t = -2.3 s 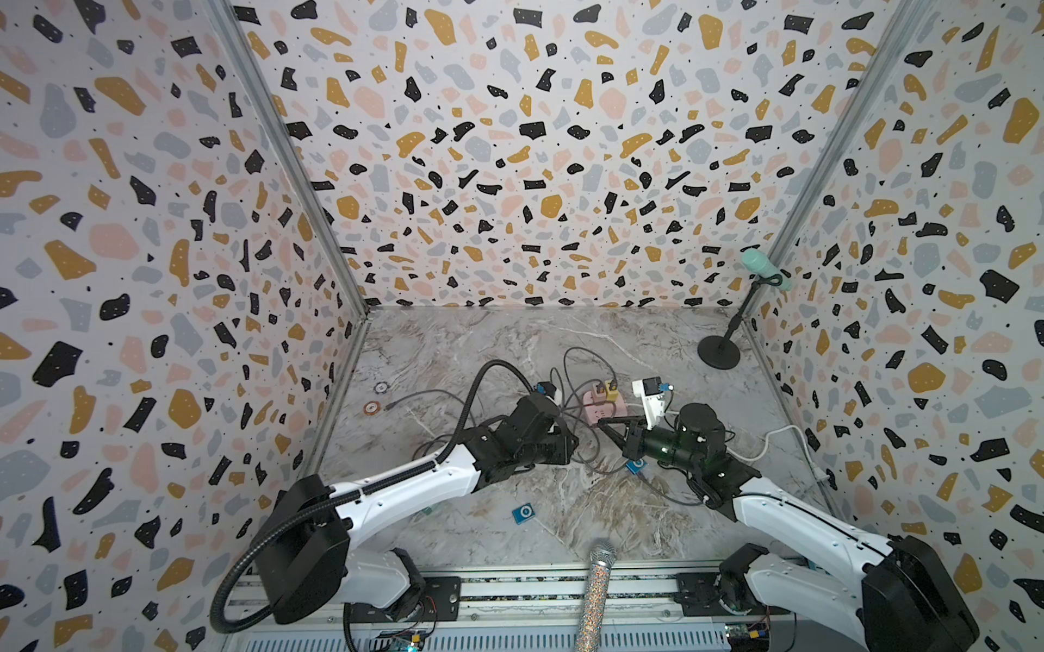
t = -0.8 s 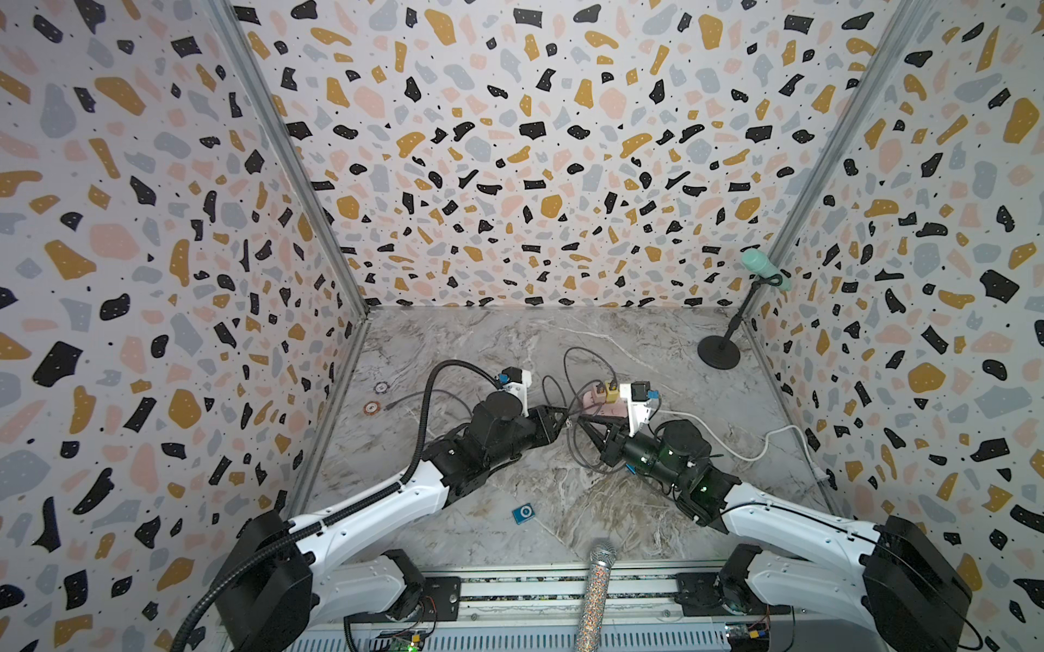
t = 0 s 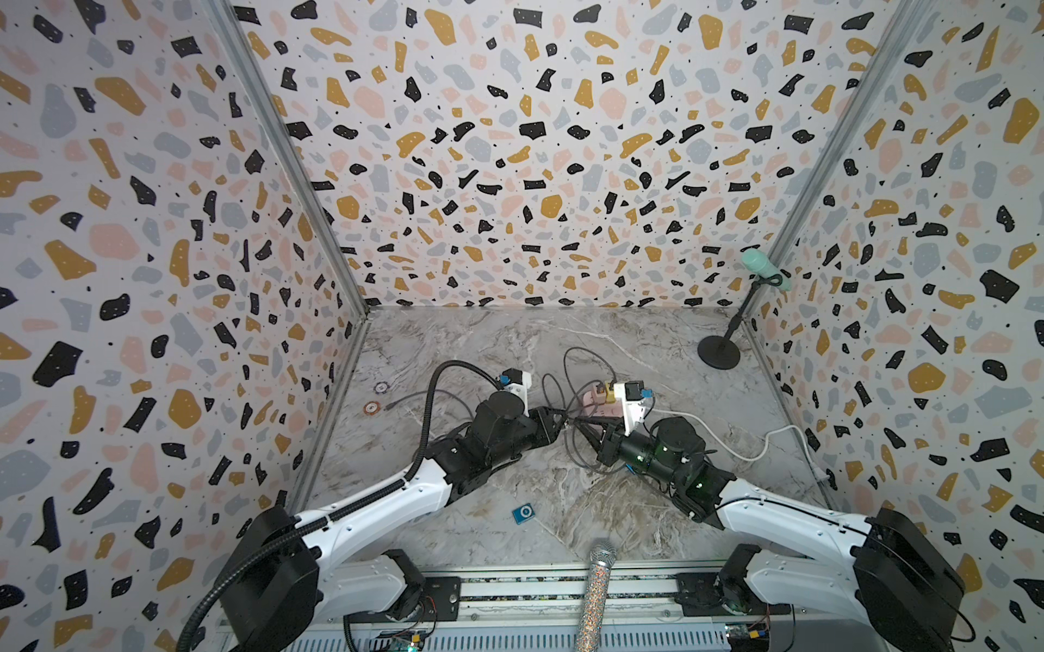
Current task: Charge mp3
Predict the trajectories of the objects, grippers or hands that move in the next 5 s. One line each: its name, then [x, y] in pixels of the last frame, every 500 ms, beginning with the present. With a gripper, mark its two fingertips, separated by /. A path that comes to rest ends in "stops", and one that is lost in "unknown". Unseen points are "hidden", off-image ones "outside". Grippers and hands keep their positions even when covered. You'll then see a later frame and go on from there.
grey mp3 cable: [576, 386] [576, 386] [576, 386] [576, 386] [576, 386] [574, 386] [574, 388] [574, 389] [560, 393] [545, 387] [540, 376]
left gripper: [566, 411]/[566, 417] [566, 411]/[566, 417] [566, 411]/[566, 417] [566, 411]/[566, 417] [564, 410]/[565, 417] [558, 407]/[559, 414] [556, 407]/[557, 413] [553, 406]/[555, 413] [500, 377]/[504, 382] [477, 361]/[483, 363] [492, 363]/[498, 365]
right gripper: [574, 417]/[574, 422] [573, 418]/[573, 423] [573, 419]/[573, 424] [573, 419]/[573, 424] [572, 418]/[572, 423] [564, 414]/[564, 419] [560, 421]/[558, 429] [555, 427]/[551, 440] [553, 414]/[549, 425] [560, 386]/[558, 396] [573, 364]/[571, 375]

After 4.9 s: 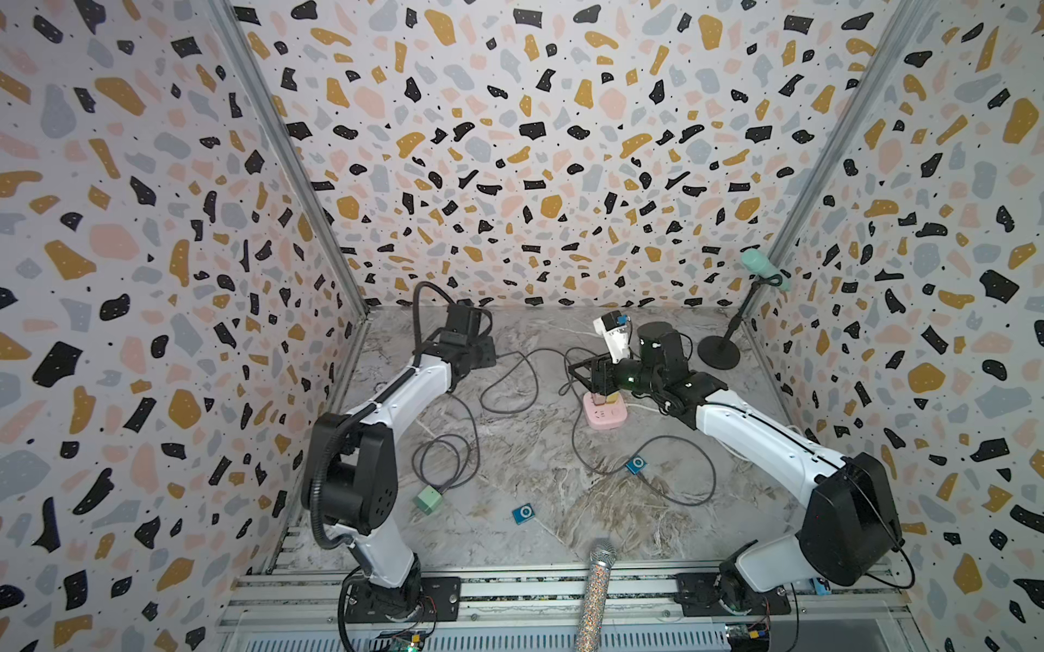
grey charger cable: [444, 443] [444, 443] [444, 443] [444, 443] [444, 443] [444, 443] [444, 443] [444, 443] [447, 438] [452, 429] [456, 424]
left gripper: [488, 357]/[494, 359] [507, 390]/[514, 391] [499, 377]/[511, 377] [486, 363]/[498, 362] [463, 390]/[478, 388] [434, 468]/[452, 468] [418, 499]/[437, 502] [419, 499]/[436, 503] [433, 483]/[446, 490] [456, 457]/[463, 467] [472, 445]/[476, 458]
right gripper: [573, 363]/[571, 375] [574, 365]/[573, 377] [573, 368]/[571, 378] [571, 374]/[570, 384] [561, 390]/[558, 399] [550, 403]/[545, 412] [543, 416]/[538, 426] [542, 419]/[537, 430] [533, 432]/[528, 444] [518, 451]/[513, 463] [503, 457]/[499, 470]

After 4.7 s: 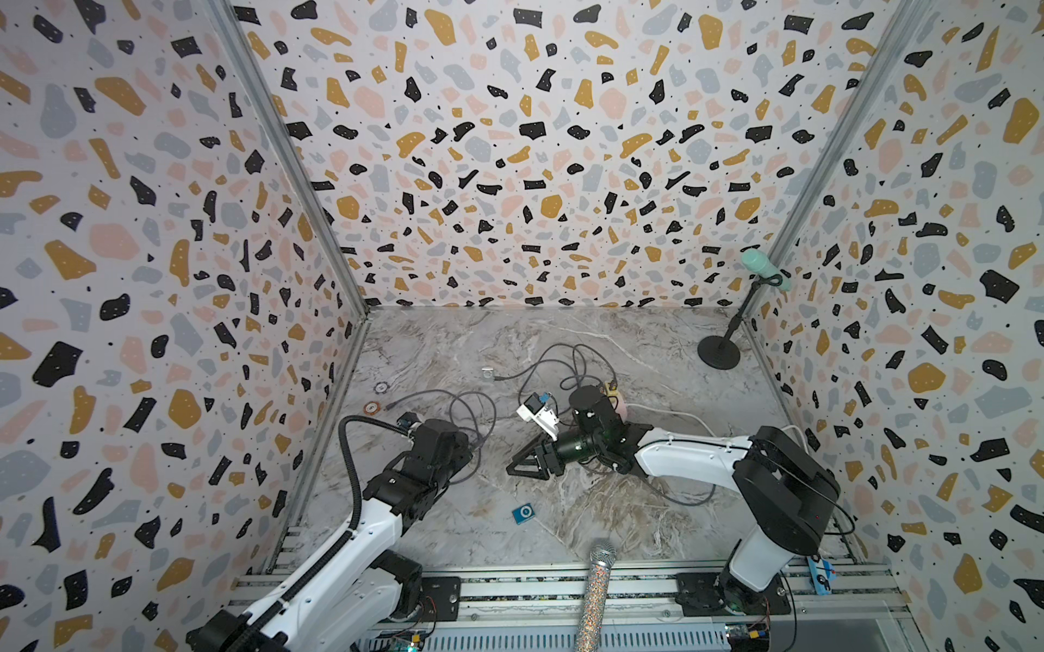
green charger plug: hidden hidden [480, 452] [483, 452] [486, 452] [489, 451] [492, 449] [513, 446] [549, 432] hidden hidden
grey charger cable: [454, 425] [458, 424] [460, 424] [461, 424] [462, 424] [464, 423] [465, 422] [471, 422] [479, 419] [488, 416] [491, 414]
left gripper: [465, 447]/[470, 458] [474, 445]/[477, 458] [478, 443]/[480, 458] [480, 443]/[481, 458] [483, 443]/[484, 458] [485, 442]/[487, 458] [487, 438]/[488, 457] [474, 417]/[480, 439] [480, 425]/[484, 446] [486, 417]/[490, 438] [487, 411]/[492, 432]
right gripper: [512, 458]/[507, 471] [498, 457]/[493, 470] [486, 460]/[481, 473] [485, 457]/[480, 470] [488, 454]/[483, 466] [491, 452]/[486, 464] [495, 450]/[489, 462] [518, 444]/[511, 456] [555, 430]/[548, 442] [595, 410]/[585, 419] [603, 411]/[590, 418]

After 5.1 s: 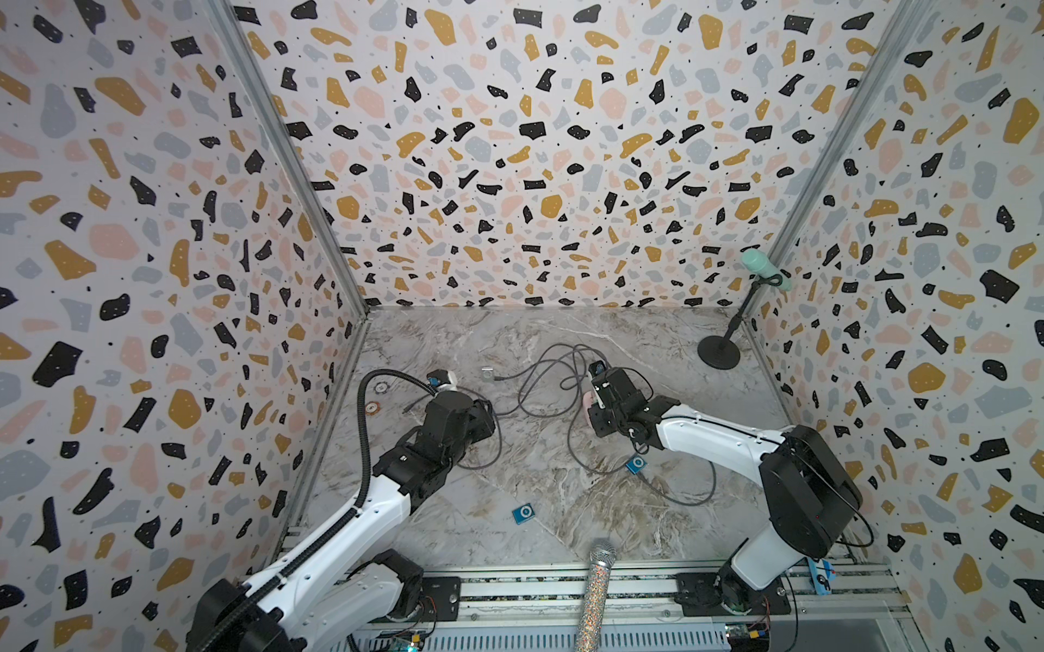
left gripper: [488, 409]/[493, 430] [491, 406]/[496, 429] [494, 404]/[498, 427] [494, 404]/[498, 427] [494, 404]/[498, 427] [495, 404]/[498, 427] [496, 405]/[499, 427] [494, 407]/[499, 428] [470, 404]/[476, 424] [444, 402]/[453, 420] [428, 405]/[441, 418]

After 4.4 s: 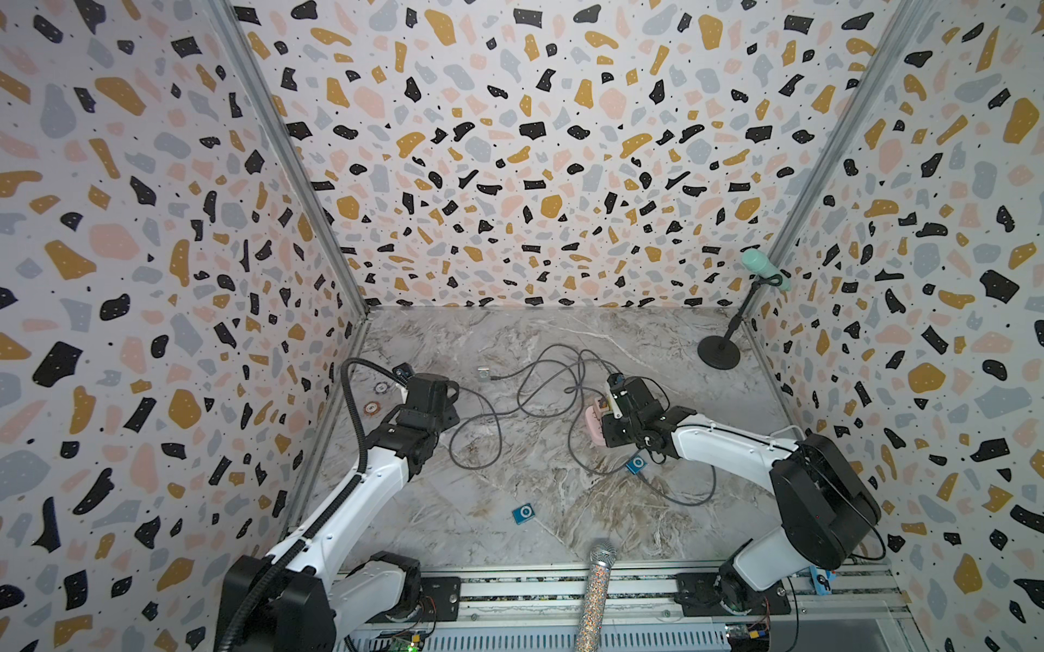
left gripper: [447, 401]/[455, 421] [431, 405]/[443, 418] [415, 408]/[431, 416] [402, 411]/[421, 413] [397, 410]/[417, 411] [394, 409]/[410, 409] [394, 408]/[403, 408] [403, 409]/[410, 409] [425, 413]/[430, 413] [446, 416]/[451, 418] [459, 426]/[463, 427]
right gripper: [615, 421]/[602, 427] [615, 418]/[601, 425] [615, 415]/[601, 423] [607, 409]/[593, 419] [579, 397]/[568, 408] [565, 387]/[555, 398] [567, 383]/[557, 394] [564, 385]/[555, 397] [556, 386]/[547, 400] [547, 388]/[539, 402] [536, 393]/[530, 408]

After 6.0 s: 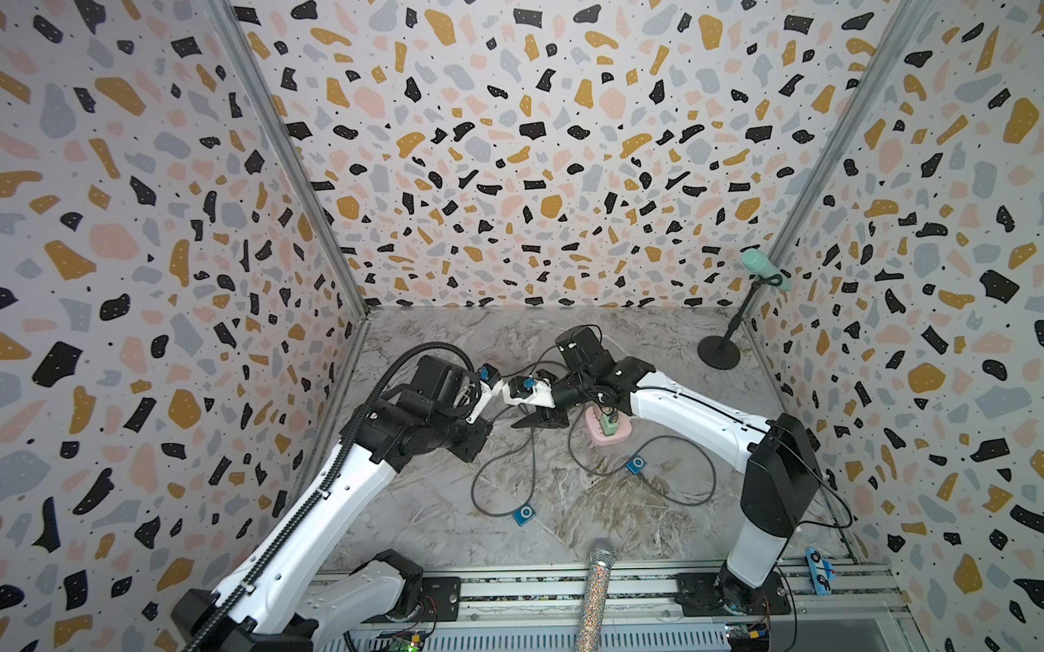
grey charger cable: [520, 448] [521, 447] [530, 433] [544, 407] [555, 410] stops
left gripper: [478, 452]/[483, 452] [488, 440]/[492, 441] [492, 409]/[495, 412] [487, 373]/[490, 377] [498, 350]/[501, 355] [514, 349]/[516, 354] [528, 353]/[530, 358] [537, 355]/[538, 360] [536, 358]/[538, 363] stops
right gripper: [512, 407]/[512, 425] [515, 405]/[514, 420] [528, 378]/[527, 384] [555, 334]/[552, 339] [582, 350]/[577, 353] [585, 354]/[580, 358] [580, 357]/[575, 360] [573, 365]/[566, 370] [579, 363]/[566, 372] [586, 360]/[566, 375] [597, 374]/[574, 397]

